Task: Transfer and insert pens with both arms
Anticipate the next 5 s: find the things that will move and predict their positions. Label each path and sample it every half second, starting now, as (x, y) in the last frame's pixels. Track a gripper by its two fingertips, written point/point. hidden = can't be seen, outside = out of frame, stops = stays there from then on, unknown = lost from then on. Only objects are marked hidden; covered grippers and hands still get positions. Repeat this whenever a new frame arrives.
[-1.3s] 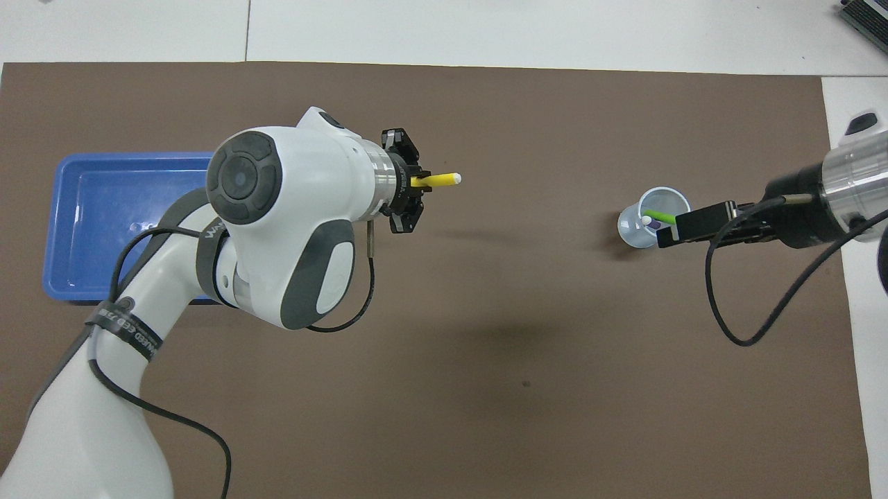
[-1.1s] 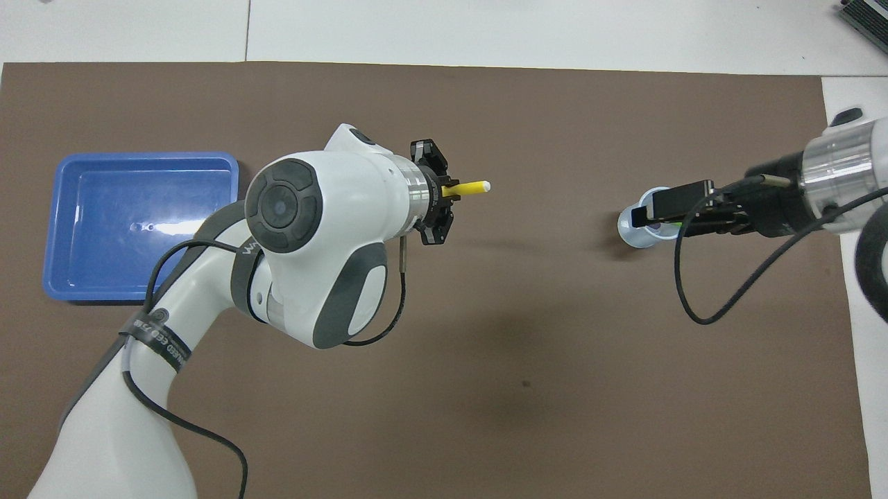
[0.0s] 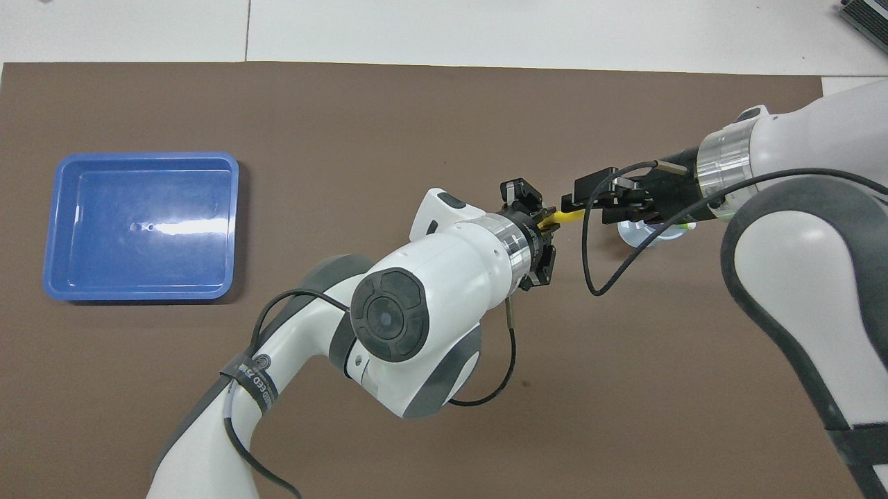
yellow pen: (558, 218) (576, 226) (581, 223) (583, 220) (584, 220) (589, 217) (608, 212) (672, 202) (672, 194) (663, 202) (664, 201)
robot's left gripper: (550, 210)/(553, 223) (566, 217)/(569, 229) (569, 214)/(572, 226) (571, 210)/(575, 223) (574, 210)/(577, 223) (568, 200)/(579, 237) (519, 174)/(537, 235) (386, 121)/(398, 184) (263, 145)/(246, 207) (152, 189)/(108, 241) (129, 247)/(57, 267)
robot's right gripper: (603, 215)/(566, 205) (596, 215)/(569, 208) (605, 221)/(580, 213) (601, 218)/(583, 213) (595, 217)/(585, 214) (602, 213)/(593, 210) (631, 210)/(621, 209) (701, 195)/(690, 197) (695, 187)/(685, 190) (690, 187)/(671, 191) (723, 185)/(671, 196)

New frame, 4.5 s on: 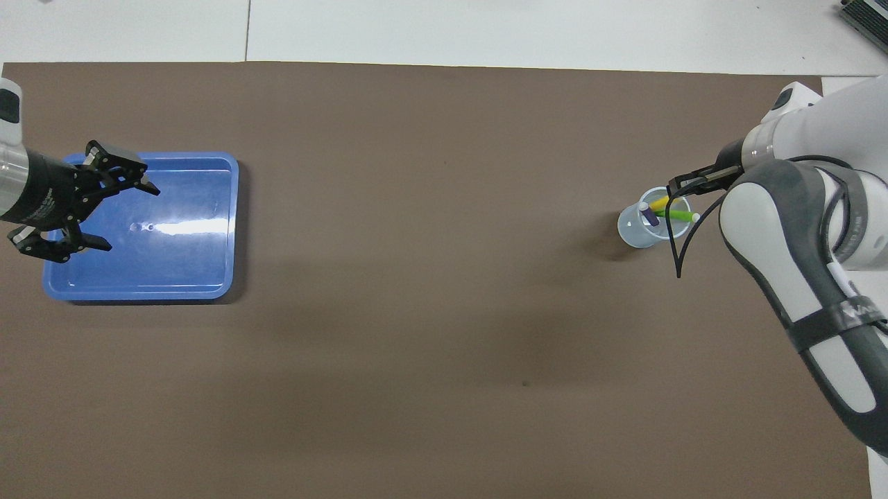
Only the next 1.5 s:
robot's left gripper: (151, 190)/(107, 241) (129, 248)/(57, 268) (135, 262)/(60, 267) (157, 250)/(84, 253)
robot's right gripper: (690, 187)/(670, 191) (724, 185)/(672, 196) (783, 192)/(721, 202) (816, 199)/(748, 208)

